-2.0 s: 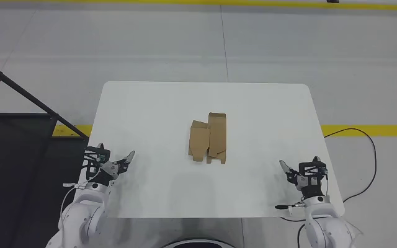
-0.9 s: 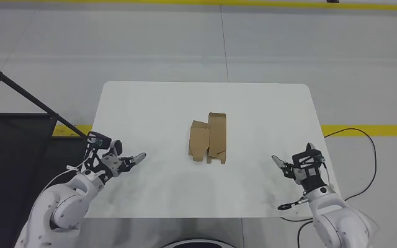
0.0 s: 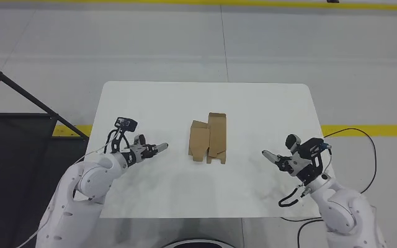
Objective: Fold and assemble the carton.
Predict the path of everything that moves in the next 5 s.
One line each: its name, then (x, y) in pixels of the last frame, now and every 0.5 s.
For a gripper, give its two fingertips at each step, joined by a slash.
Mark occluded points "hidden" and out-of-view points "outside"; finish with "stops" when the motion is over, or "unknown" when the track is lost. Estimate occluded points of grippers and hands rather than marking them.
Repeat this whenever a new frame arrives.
brown cardboard carton: (208, 139) (208, 139) (208, 139) (208, 139) (208, 139) (209, 138) (209, 137) (208, 136) (200, 134) (196, 133) (199, 136)
robot's left gripper: (142, 139)/(169, 146) (146, 141)/(173, 146) (163, 142)/(186, 138) (176, 140)/(197, 134) (184, 141)/(203, 133) (188, 141)/(204, 133) (198, 137)/(198, 137) (194, 133)/(195, 133) (185, 134)/(185, 134) (182, 133)/(182, 133) (182, 139)/(182, 139)
robot's right gripper: (262, 153)/(290, 136) (262, 153)/(290, 136) (262, 153)/(290, 136) (262, 153)/(290, 136) (262, 153)/(290, 136) (262, 153)/(290, 136) (262, 153)/(290, 136) (256, 156)/(283, 138) (252, 157)/(274, 137) (252, 157)/(274, 137) (245, 167)/(259, 137)

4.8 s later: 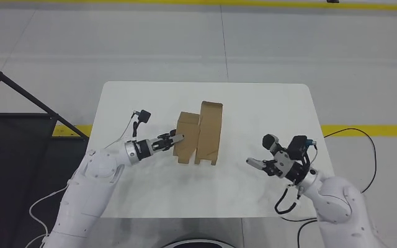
brown cardboard carton: (199, 134) (198, 138) (200, 141) (203, 143) (205, 145) (207, 143) (207, 143) (208, 144) (206, 149) (203, 152) (198, 154)
robot's left gripper: (184, 135)/(184, 135) (182, 139)/(182, 139) (184, 145)/(184, 145) (181, 146)/(181, 146) (186, 147)/(186, 148) (188, 147)/(188, 148) (188, 148)/(188, 148) (175, 134)/(174, 151) (160, 131)/(157, 149) (162, 131)/(158, 149) (167, 122)/(158, 140)
robot's right gripper: (246, 162)/(265, 136) (245, 167)/(259, 137) (240, 175)/(251, 140) (230, 173)/(238, 139) (220, 169)/(226, 136) (214, 155)/(218, 142) (214, 149)/(214, 148) (215, 150)/(216, 150) (213, 157)/(213, 156) (213, 157)/(213, 157) (207, 160)/(207, 160)

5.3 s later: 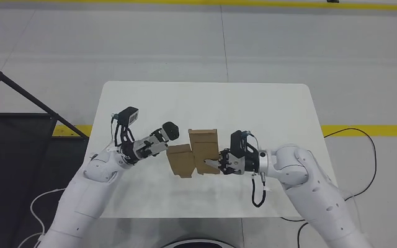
robot's left gripper: (177, 126)/(164, 147) (177, 124)/(164, 147) (178, 123)/(165, 148) (177, 116)/(167, 147) (184, 119)/(178, 150) (183, 117)/(177, 150) (181, 113)/(178, 144) (184, 110)/(185, 145) (193, 114)/(196, 138) (197, 118)/(199, 136) (188, 115)/(189, 141)

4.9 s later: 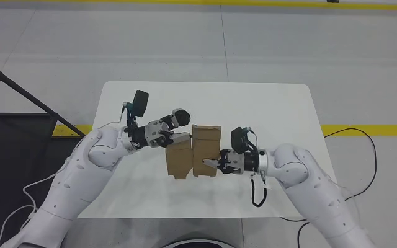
brown cardboard carton: (194, 153) (194, 155) (194, 156) (194, 156) (194, 156) (194, 151) (194, 142) (195, 138) (192, 122) stops
robot's left gripper: (187, 112)/(189, 140) (194, 122)/(195, 145) (197, 127)/(197, 144) (198, 133)/(199, 141) (199, 137)/(199, 137) (196, 127)/(196, 128) (191, 123)/(191, 124) (191, 122)/(191, 122) (182, 104)/(182, 105) stops
robot's right gripper: (202, 160)/(202, 160) (203, 163)/(203, 162) (203, 165)/(203, 164) (203, 165)/(203, 164) (203, 164)/(203, 163) (209, 175)/(213, 145) (223, 177)/(227, 139) (223, 177)/(227, 139) (226, 179)/(230, 138) (221, 179)/(225, 140) (214, 173)/(216, 138)

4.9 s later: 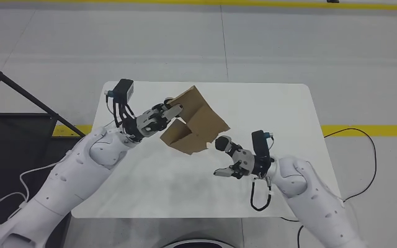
brown cardboard carton: (194, 123) (193, 125) (192, 123) (192, 124) (192, 122) (192, 122) (192, 122) (192, 121) (193, 120) (200, 121) (205, 119)
robot's left gripper: (182, 105)/(182, 105) (182, 106)/(182, 107) (181, 105)/(180, 105) (180, 105)/(180, 105) (179, 104)/(179, 104) (180, 105)/(180, 105) (180, 105)/(180, 106) (180, 104)/(179, 104) (178, 101)/(178, 101) (190, 105)/(190, 105) (195, 101)/(195, 101)
robot's right gripper: (215, 174)/(217, 139) (213, 173)/(213, 138) (219, 171)/(218, 136) (219, 171)/(210, 141) (228, 168)/(213, 144) (225, 165)/(210, 143) (225, 162)/(210, 139) (231, 162)/(213, 138) (224, 173)/(225, 137) (205, 164)/(234, 130) (189, 175)/(224, 142)

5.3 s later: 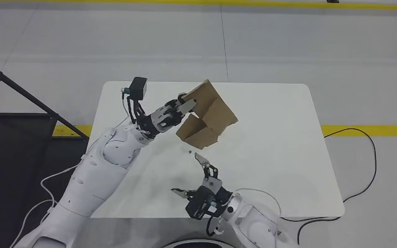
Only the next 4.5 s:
brown cardboard carton: (207, 117) (208, 119) (210, 121) (212, 123) (215, 126) (218, 128) (220, 130) (216, 127) (210, 124) (208, 126)
robot's left gripper: (196, 99)/(196, 99) (198, 101)/(198, 102) (197, 103)/(197, 103) (198, 106)/(198, 106) (200, 111)/(200, 112) (202, 114)/(202, 115) (201, 118)/(201, 119) (199, 115)/(199, 116) (195, 108)/(195, 108) (198, 112)/(199, 112)
robot's right gripper: (171, 192)/(198, 152) (162, 181)/(187, 144) (168, 176)/(196, 140) (170, 175)/(199, 139) (174, 174)/(202, 139) (178, 173)/(207, 138) (181, 171)/(210, 136) (179, 174)/(207, 138) (184, 200)/(208, 153) (216, 178)/(258, 143)

